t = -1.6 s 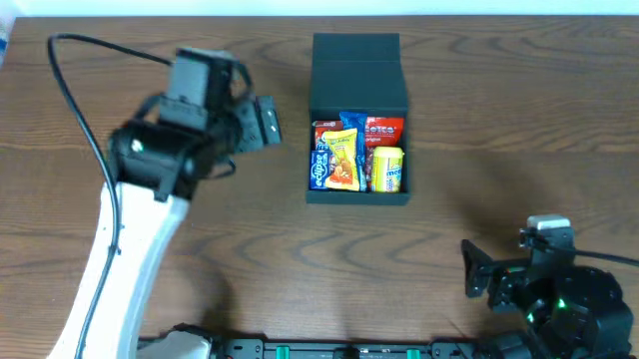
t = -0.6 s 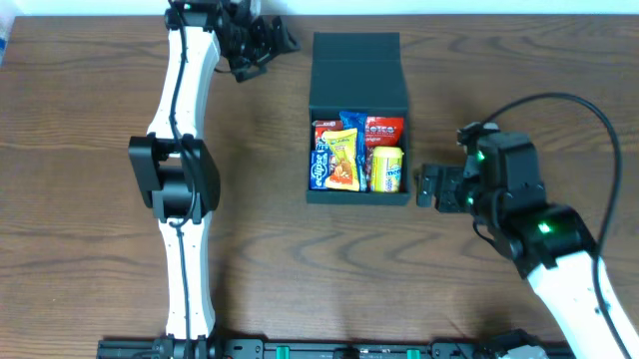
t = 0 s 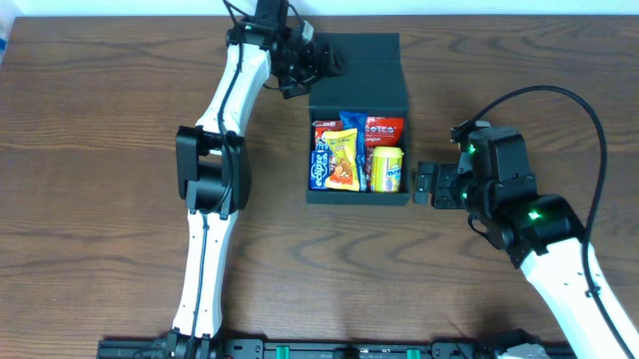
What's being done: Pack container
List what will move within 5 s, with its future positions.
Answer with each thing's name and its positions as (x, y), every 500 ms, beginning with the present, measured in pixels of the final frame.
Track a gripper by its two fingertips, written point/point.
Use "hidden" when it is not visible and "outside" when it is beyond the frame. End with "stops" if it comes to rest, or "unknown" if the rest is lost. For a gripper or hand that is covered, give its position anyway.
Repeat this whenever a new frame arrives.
dark green box with hinged lid: (358, 122) (364, 120) (369, 118) (370, 132) (367, 157) (367, 157) (366, 157) (365, 158) (365, 158) (365, 161) (364, 164)
left gripper: (341, 68)/(332, 47) (349, 72)/(339, 50) (356, 77)/(346, 54) (360, 86)/(349, 59) (362, 99)/(350, 67) (334, 143)/(326, 121) (305, 187)/(302, 175) (298, 222)/(298, 216) (323, 242)/(325, 236) (335, 249)/(337, 243) (344, 252)/(346, 246)
right gripper: (419, 186)/(420, 181) (421, 187)/(422, 181) (423, 187)/(424, 181) (423, 190)/(423, 182) (423, 194)/(420, 182) (406, 192)/(404, 182) (390, 189)/(388, 181) (379, 186)/(378, 180) (377, 183)/(377, 177) (379, 176)/(379, 171) (380, 173)/(380, 167)

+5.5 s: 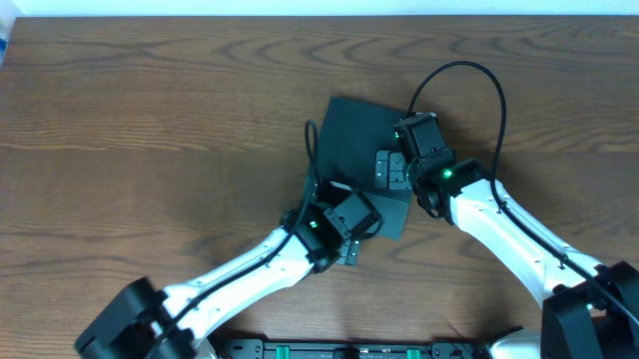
dark green box with hinged lid: (363, 166) (364, 164) (364, 162) (365, 160) (366, 157) (368, 153) (368, 153) (368, 153) (371, 153) (375, 154) (368, 154)
left gripper: (352, 254)/(354, 248) (354, 245)/(356, 240) (355, 236)/(357, 231) (352, 224)/(353, 219) (327, 196)/(328, 190) (303, 168)/(304, 162) (285, 140)/(284, 134) (293, 144)/(292, 138) (306, 160)/(305, 154) (316, 174)/(315, 168) (312, 172)/(311, 166)
right gripper: (379, 173)/(380, 167) (380, 173)/(380, 167) (380, 173)/(380, 167) (384, 174)/(384, 168) (400, 181)/(401, 175) (417, 187)/(419, 181) (441, 171)/(444, 165) (438, 155)/(441, 149) (435, 146)/(438, 140) (435, 143)/(438, 137) (427, 142)/(430, 136)

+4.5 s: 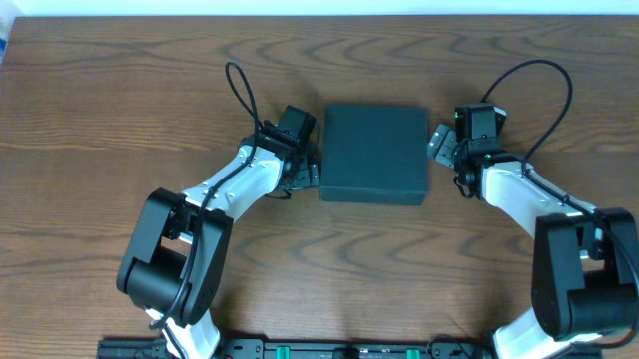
dark green box with hinged lid: (374, 154) (368, 154) (361, 154) (357, 157) (353, 160) (351, 161) (355, 161) stops
left gripper: (316, 174)/(315, 168) (312, 172)/(311, 166) (308, 171)/(307, 165) (301, 167)/(300, 161) (295, 163)/(294, 157) (296, 171)/(295, 165) (302, 179)/(301, 173) (286, 196)/(285, 189) (260, 219)/(259, 212) (234, 252)/(232, 241) (234, 256)/(231, 238)
right gripper: (434, 143)/(437, 137) (427, 141)/(430, 135) (421, 140)/(424, 134) (421, 139)/(423, 133) (420, 137)/(423, 131) (419, 139)/(421, 133) (418, 137)/(420, 131) (431, 164)/(432, 155) (449, 206)/(450, 194) (460, 253)/(458, 237) (456, 276)/(452, 258)

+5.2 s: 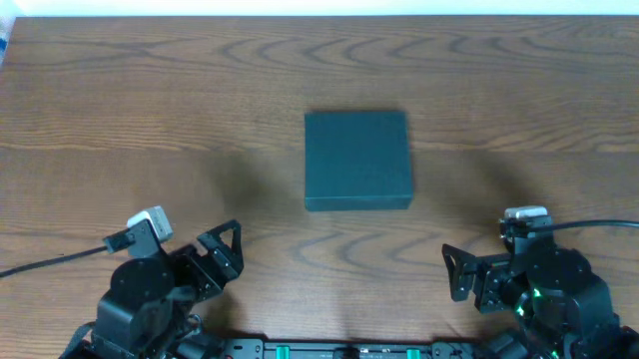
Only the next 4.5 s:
left gripper: (238, 250)/(235, 230) (228, 283)/(223, 267) (228, 283)/(223, 267) (228, 283)/(223, 267) (228, 284)/(223, 268) (230, 287)/(225, 271) (232, 290)/(229, 276) (234, 293)/(233, 282) stops
right gripper: (454, 278)/(449, 260) (476, 262)/(476, 245) (466, 280)/(466, 268) (460, 288)/(461, 278) stops

